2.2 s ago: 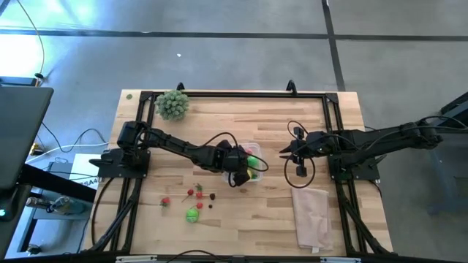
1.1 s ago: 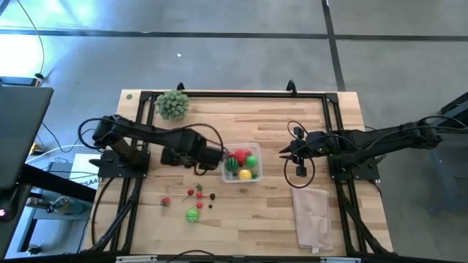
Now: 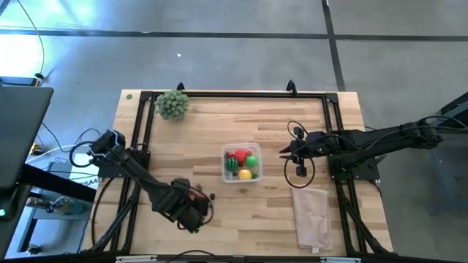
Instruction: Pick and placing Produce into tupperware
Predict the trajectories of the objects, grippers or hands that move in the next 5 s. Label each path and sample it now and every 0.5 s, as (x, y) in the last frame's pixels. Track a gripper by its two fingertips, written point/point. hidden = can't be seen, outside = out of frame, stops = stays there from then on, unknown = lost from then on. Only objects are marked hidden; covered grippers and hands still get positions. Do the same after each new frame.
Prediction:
light green toy cabbage: hidden hidden hidden hidden hidden hidden hidden hidden hidden (200, 189) (224, 171)
robot's left gripper: (178, 205)/(194, 207) (182, 216)/(200, 217) (182, 218)/(200, 219) (183, 216)/(201, 217) (183, 216)/(201, 216) (185, 216)/(199, 216) (186, 216)/(198, 216) (186, 216)/(197, 216) (187, 214)/(198, 215) (193, 193)/(204, 195) (218, 167)/(229, 170)

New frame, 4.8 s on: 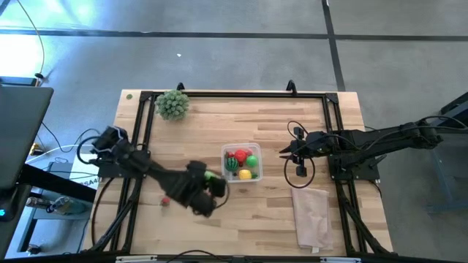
light green toy cabbage: (209, 178) (247, 161) hidden hidden hidden hidden hidden (244, 163) stops
robot's left gripper: (205, 176)/(216, 178) (232, 158)/(242, 163) (240, 153)/(249, 159) (241, 153)/(249, 160) (242, 154)/(249, 162) (240, 153)/(248, 163) (242, 151)/(250, 162) (217, 157)/(229, 164) (199, 177)/(214, 182) (163, 198)/(181, 194) (149, 204)/(168, 199)

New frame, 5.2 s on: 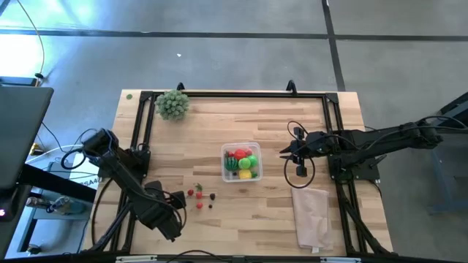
robot's left gripper: (152, 206)/(170, 201) (152, 199)/(170, 197) (157, 197)/(174, 199) (155, 199)/(171, 201) (157, 200)/(173, 201) (160, 200)/(171, 201) (162, 200)/(169, 200) (162, 200)/(169, 200) (164, 197)/(171, 198) (179, 178)/(186, 179) (217, 155)/(223, 157)

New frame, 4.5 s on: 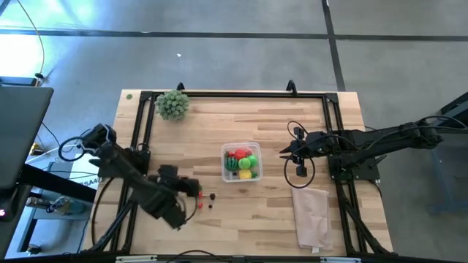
robot's left gripper: (180, 176)/(188, 177) (219, 154)/(225, 156) (236, 148)/(241, 151) (235, 150)/(240, 153) (235, 152)/(240, 155) (235, 151)/(241, 154) (235, 150)/(242, 155) (233, 149)/(241, 156) (200, 169)/(210, 172) (186, 188)/(199, 189) (190, 205)/(203, 208)

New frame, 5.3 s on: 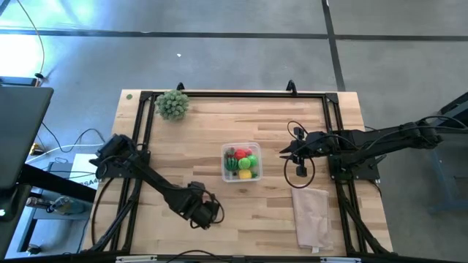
robot's left gripper: (194, 205)/(206, 209) (193, 204)/(205, 208) (193, 203)/(204, 208) (195, 202)/(204, 206) (196, 202)/(203, 205) (196, 202)/(203, 205) (195, 203)/(202, 206) (196, 203)/(200, 205) (196, 203)/(200, 205) (196, 204)/(200, 205) (208, 181)/(213, 184)

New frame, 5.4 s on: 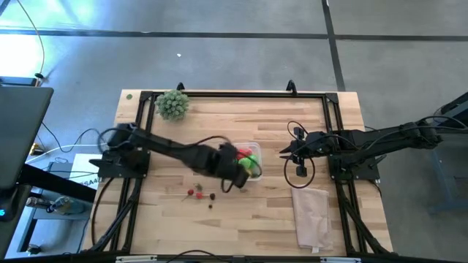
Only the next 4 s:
robot's left gripper: (231, 165)/(235, 168) (235, 171)/(239, 173) (232, 171)/(236, 173) (231, 168)/(237, 172) (219, 166)/(226, 170) (199, 183)/(207, 186) (184, 191)/(192, 192) stops

